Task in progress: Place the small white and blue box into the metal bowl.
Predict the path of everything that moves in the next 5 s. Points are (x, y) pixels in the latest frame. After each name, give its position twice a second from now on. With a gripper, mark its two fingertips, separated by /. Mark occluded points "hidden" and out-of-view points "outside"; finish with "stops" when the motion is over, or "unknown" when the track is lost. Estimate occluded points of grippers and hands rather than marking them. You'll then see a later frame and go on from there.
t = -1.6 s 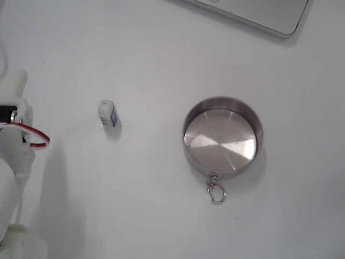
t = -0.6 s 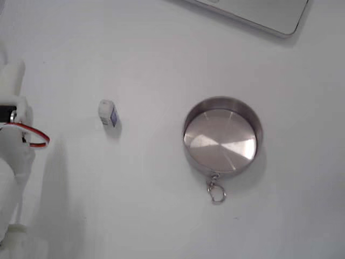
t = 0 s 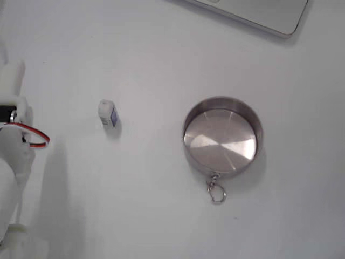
white robot gripper: (18, 62)/(22, 63) (18, 62)/(22, 63) (18, 62)/(22, 63) (18, 62)/(22, 63) (18, 62)/(22, 63) (18, 62)/(22, 63) (18, 62)/(22, 63) (18, 62)/(22, 63) (19, 67)/(22, 68) (20, 91)/(24, 93) (20, 96)/(24, 98)

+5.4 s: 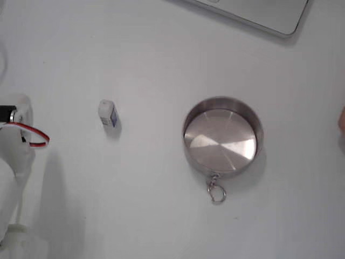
white robot gripper: (20, 96)/(24, 98) (17, 51)/(22, 53) (51, 53)/(58, 55) (86, 71)/(94, 73) (105, 73)/(113, 77) (110, 56)/(118, 61) (97, 55)/(104, 59) (97, 47)/(105, 51) (102, 42)/(110, 46) (107, 46)/(114, 49) (109, 52)/(116, 55)

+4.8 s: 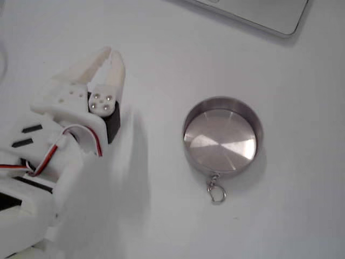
white robot gripper: (108, 49)/(116, 52) (109, 56)/(116, 59) (109, 59)/(116, 62) (109, 63)/(131, 69) (108, 65)/(155, 79) (101, 69)/(153, 83) (95, 74)/(147, 87) (95, 83)/(147, 94) (96, 88)/(147, 100) stops

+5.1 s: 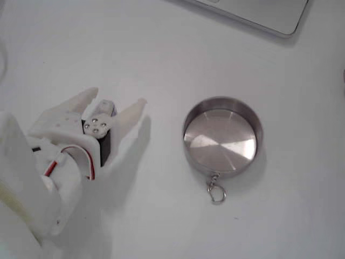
small white and blue box: (108, 114) (108, 114) (109, 114) (113, 109) (123, 96) (161, 100) (204, 126) (213, 135) (206, 132) (213, 154) (215, 159)
white robot gripper: (96, 90)/(144, 100) (100, 90)/(135, 98) (106, 92)/(129, 97) (114, 87)/(128, 92) (127, 73)/(137, 78) (171, 80)/(179, 85) (220, 107)/(225, 115) (231, 115)/(236, 124) (223, 107)/(232, 116) (218, 103)/(231, 114) (163, 72)/(173, 79)

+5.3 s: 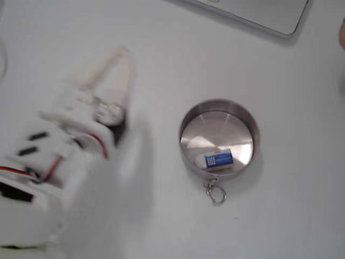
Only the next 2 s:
white robot gripper: (123, 49)/(129, 53) (27, 16)/(33, 17) (3, 65)/(8, 67) (2, 90)/(7, 92) (5, 101)/(9, 103)

